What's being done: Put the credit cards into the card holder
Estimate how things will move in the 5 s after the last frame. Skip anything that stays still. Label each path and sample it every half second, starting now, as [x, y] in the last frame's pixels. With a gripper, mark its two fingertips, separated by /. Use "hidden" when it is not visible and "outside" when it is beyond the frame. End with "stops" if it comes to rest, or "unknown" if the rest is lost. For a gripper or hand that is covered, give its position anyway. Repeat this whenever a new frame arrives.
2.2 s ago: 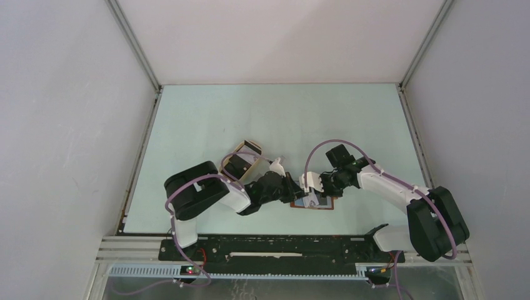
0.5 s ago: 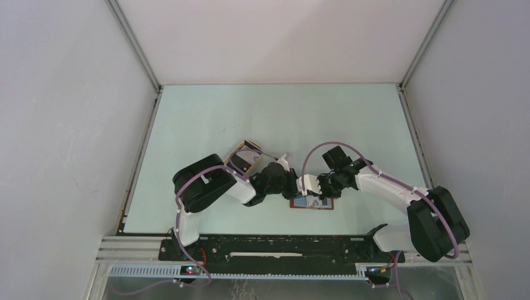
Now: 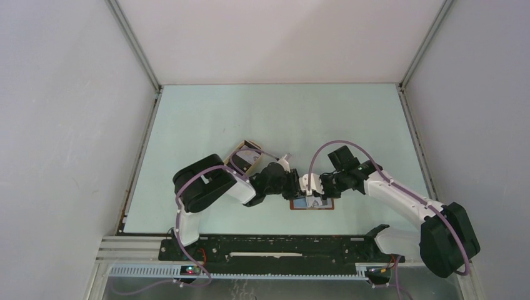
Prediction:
robot's left gripper: [310, 196]/[313, 195] [309, 196]/[313, 195] [309, 196]/[313, 194] [309, 195]/[313, 193] [308, 193]/[313, 191] [306, 193]/[310, 191] [304, 193]/[308, 192] [301, 194]/[301, 194] [303, 193]/[303, 193] stops
robot's right gripper: [317, 196]/[316, 195] [301, 207]/[301, 207] [302, 203]/[302, 203] [306, 201]/[306, 201] [310, 197]/[310, 197] [315, 194]/[315, 194] [323, 194]/[323, 194] [323, 194]/[323, 194] [322, 195]/[322, 195] [325, 192]/[325, 192] [330, 197]/[330, 197]

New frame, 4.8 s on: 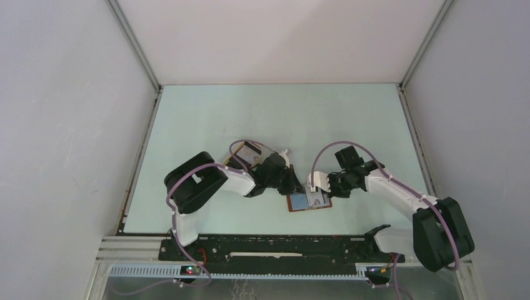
robot's left gripper: [305, 192]/[305, 192] [307, 192]/[307, 192] [309, 193]/[309, 193] [306, 194]/[306, 194] [305, 188]/[305, 188] [278, 176]/[286, 179] [277, 191]/[289, 192] [285, 199]/[297, 197] [289, 198]/[301, 195] [292, 201]/[294, 200] [291, 197]/[291, 197]
robot's right gripper: [330, 194]/[330, 194] [328, 199]/[328, 199] [329, 199]/[329, 199] [328, 197]/[328, 197] [328, 194]/[328, 194] [331, 195]/[332, 171] [323, 193]/[325, 186] [326, 193]/[327, 191] [327, 193]/[328, 191] [326, 194]/[327, 191] [327, 198]/[329, 185]

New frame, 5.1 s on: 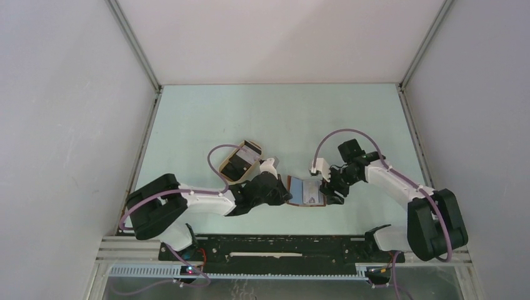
robot's right gripper: [327, 203]/[328, 189] [322, 197]/[323, 186] [323, 188]/[324, 186] [324, 194]/[326, 186] [319, 183]/[323, 179] [320, 182]/[326, 180] [316, 188]/[324, 184] [319, 187]/[324, 184] [321, 184]/[325, 182] [323, 184]/[327, 182] [325, 184]/[325, 184]

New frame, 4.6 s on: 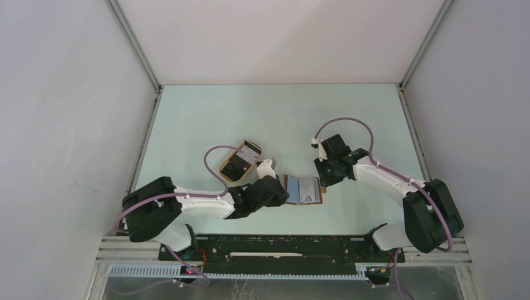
brown leather card holder: [303, 190] [306, 189] [308, 188] [311, 186] stops
robot's left gripper: [288, 194]/[288, 194] [287, 192]/[287, 192] [293, 192]/[294, 192] [309, 186]/[315, 186] [311, 183]/[318, 183] [308, 186]/[310, 186] stops
robot's right gripper: [323, 184]/[327, 182] [325, 184]/[325, 184] [322, 181]/[322, 181] [323, 181]/[323, 181] [323, 181]/[323, 181] [322, 179]/[322, 179] [320, 180]/[320, 180] [318, 183]/[319, 183] [319, 181]/[319, 181] [318, 178]/[318, 178] [315, 178]/[315, 178]

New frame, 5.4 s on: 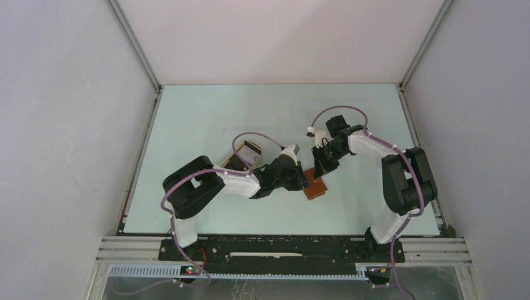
robot's left gripper: [309, 183]/[309, 183] [309, 183]/[309, 183] [309, 184]/[309, 184] [309, 183]/[309, 183] [309, 183]/[309, 183] [308, 184]/[308, 184] [308, 184]/[308, 184] [298, 185]/[304, 185] [282, 170]/[294, 173] [271, 161]/[286, 166] [257, 160]/[277, 166]
robot's right gripper: [315, 178]/[315, 178] [314, 178]/[314, 178] [314, 178]/[314, 178] [314, 179]/[314, 179] [314, 179]/[314, 179] [313, 180]/[313, 180] [312, 182]/[312, 182] [307, 179]/[313, 173] [325, 166]/[338, 150] [326, 173]/[341, 152] [325, 171]/[340, 151]

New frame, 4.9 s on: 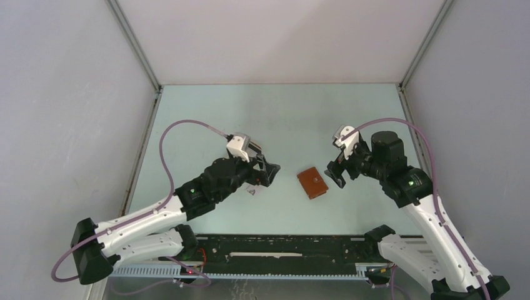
robot's left gripper: [259, 160]/[278, 166] [256, 166]/[275, 172] [253, 165]/[272, 171] [251, 179]/[270, 183] [250, 180]/[268, 185] [251, 176]/[265, 178] [255, 174]/[271, 177] [253, 176]/[269, 180] [262, 179]/[274, 182] [260, 183]/[274, 188] [258, 184]/[270, 189]
robot's right gripper: [326, 171]/[340, 151] [324, 172]/[338, 152] [320, 174]/[334, 155] [313, 178]/[324, 164] [313, 177]/[324, 163] [314, 176]/[326, 162] [308, 191]/[313, 175] [309, 191]/[314, 174] [310, 196]/[313, 178] [311, 208]/[310, 187] [311, 209]/[309, 188]

